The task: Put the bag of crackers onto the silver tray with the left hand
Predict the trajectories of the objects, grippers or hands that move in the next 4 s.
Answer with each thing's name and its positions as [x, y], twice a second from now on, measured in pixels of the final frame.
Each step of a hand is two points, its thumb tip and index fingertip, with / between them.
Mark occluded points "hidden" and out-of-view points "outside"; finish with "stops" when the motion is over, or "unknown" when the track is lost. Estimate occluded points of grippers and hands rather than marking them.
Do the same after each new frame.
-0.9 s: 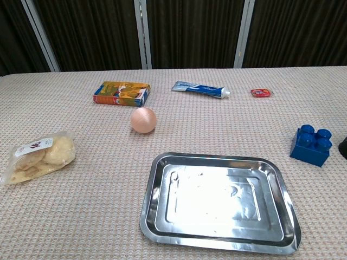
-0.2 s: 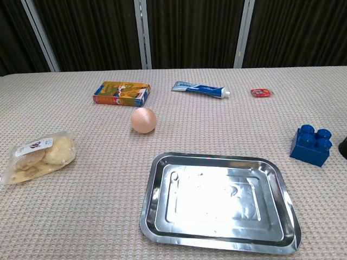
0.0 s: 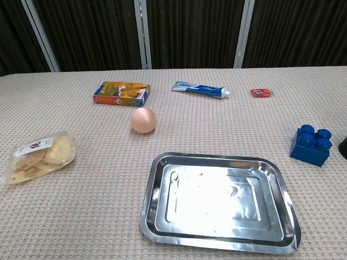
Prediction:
clear bag of crackers: [41, 157] [41, 157] [41, 158] [54, 158] [75, 142] [123, 132] [192, 150] [227, 192] [232, 201]
left robot hand: outside outside [8, 174]/[45, 125] [39, 179]/[68, 133] [65, 159]/[85, 120] [110, 152]/[129, 107] [177, 172]/[196, 124] [194, 181]/[218, 114] [118, 142]/[140, 81]

